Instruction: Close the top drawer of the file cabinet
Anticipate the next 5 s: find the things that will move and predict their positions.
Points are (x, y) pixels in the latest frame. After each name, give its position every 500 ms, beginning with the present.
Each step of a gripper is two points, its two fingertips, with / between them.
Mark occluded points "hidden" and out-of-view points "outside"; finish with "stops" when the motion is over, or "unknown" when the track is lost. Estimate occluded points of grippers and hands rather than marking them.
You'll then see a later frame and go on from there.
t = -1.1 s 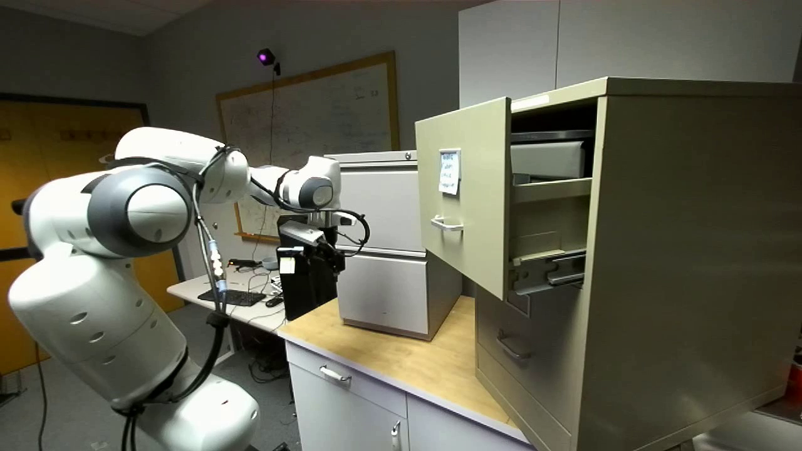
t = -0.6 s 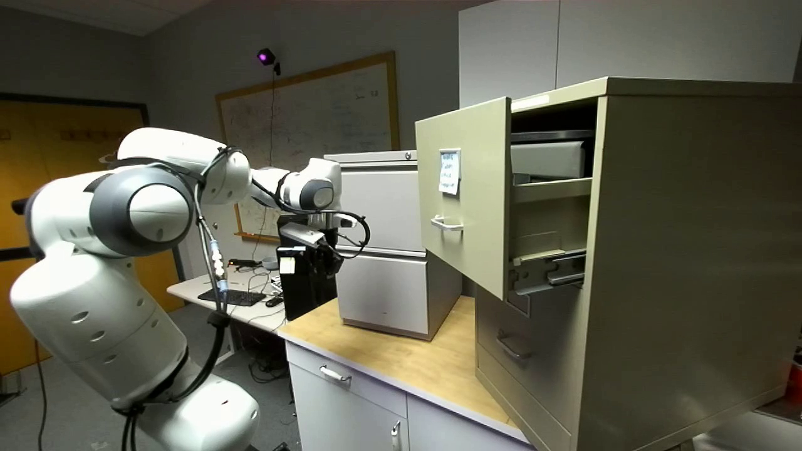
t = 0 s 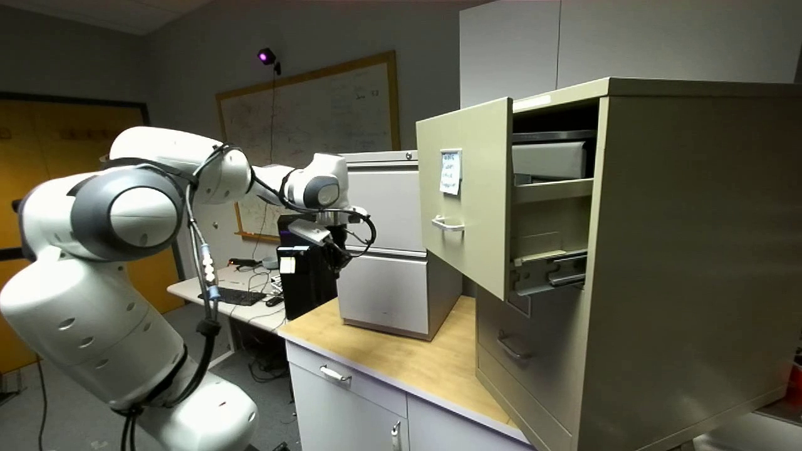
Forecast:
beige file cabinet drawer with note: (496, 197) (496, 197) (496, 197) (496, 197) (496, 197) (496, 197) (504, 196) (512, 194) (518, 193) (522, 192) (527, 190)
gripper: (337, 278)/(337, 277) (354, 272)/(349, 268) (379, 252)/(379, 252) (410, 245)/(410, 244) (426, 237)/(426, 237) (424, 219)/(424, 219) (430, 214)/(430, 213) (444, 211)/(444, 211) (453, 210)/(453, 210) (458, 209)/(458, 209) (464, 208)/(464, 207)

